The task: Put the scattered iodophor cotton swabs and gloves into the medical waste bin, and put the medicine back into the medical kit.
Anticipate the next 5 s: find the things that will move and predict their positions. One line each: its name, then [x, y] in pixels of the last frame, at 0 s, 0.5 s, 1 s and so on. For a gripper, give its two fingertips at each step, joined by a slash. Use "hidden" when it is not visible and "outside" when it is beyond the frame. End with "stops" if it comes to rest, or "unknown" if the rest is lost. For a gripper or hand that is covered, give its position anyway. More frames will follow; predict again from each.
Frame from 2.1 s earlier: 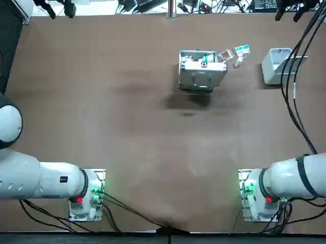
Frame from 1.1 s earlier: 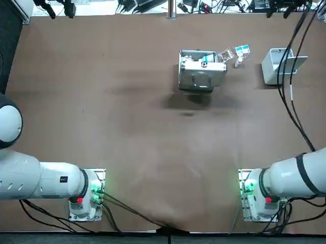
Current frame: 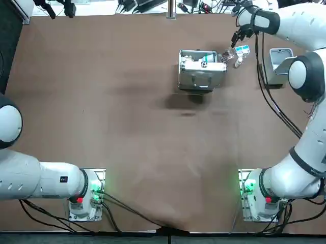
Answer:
blue and white packet: [242, 50] [242, 50] [242, 50] [243, 50] [243, 50] [244, 50] [245, 49] [246, 49] [255, 43] [270, 35] [287, 49]
right gripper: [232, 47]/[241, 40] [233, 49]/[241, 43] [234, 52]/[240, 46] [235, 54]/[239, 49] [235, 54]/[238, 51] [236, 53]/[237, 51] [238, 49]/[239, 48] [240, 46]/[241, 44] [249, 39]/[250, 38] [264, 29]/[266, 28] [281, 43]/[283, 42]

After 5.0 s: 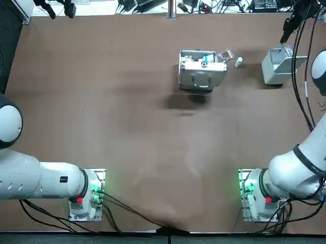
right gripper: [281, 43]/[283, 42] [280, 50]/[283, 50] [265, 44]/[271, 41] [250, 38]/[259, 32] [235, 43]/[245, 40] [220, 50]/[230, 50] [218, 55]/[227, 56] [218, 60]/[225, 60] [219, 62]/[224, 62] [220, 60]/[223, 60] [221, 57]/[223, 57]

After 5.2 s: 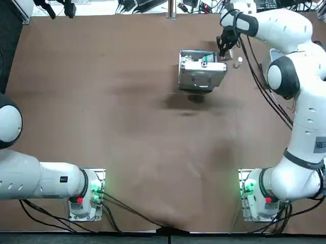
clear packet of iodophor swabs: [227, 54] [235, 40] [247, 34] [259, 34] [277, 45] [287, 54] [287, 56] hidden hidden hidden hidden
right gripper: [221, 56]/[223, 56] [228, 42]/[231, 42] [242, 34]/[244, 34] [255, 33]/[257, 33] [273, 44]/[276, 44] [282, 52]/[285, 53] [281, 54]/[287, 56] [270, 52]/[280, 54] [251, 49]/[262, 50] [237, 49]/[249, 49] [235, 55]/[246, 55]

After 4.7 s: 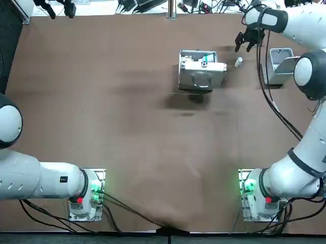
small white medicine bottle: [238, 63] [238, 63] [238, 63] [238, 63] [239, 62] [239, 57] [231, 42] [212, 45] [202, 53] [197, 56] [197, 56]
right gripper: [236, 51]/[248, 51] [234, 57]/[246, 57] [233, 62]/[244, 62] [235, 62]/[242, 62] [236, 61]/[242, 61] [236, 55]/[242, 55] [228, 40]/[234, 41] [209, 43]/[216, 44] [198, 51]/[205, 52] [194, 55]/[201, 55] [193, 55]/[201, 55]

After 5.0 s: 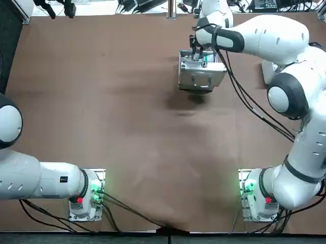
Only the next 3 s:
right gripper: [193, 55]/[201, 55] [192, 52]/[203, 53] [199, 42]/[212, 43] [226, 23]/[240, 24] [243, 24]/[260, 24] [261, 24]/[279, 24] [273, 24]/[292, 23]

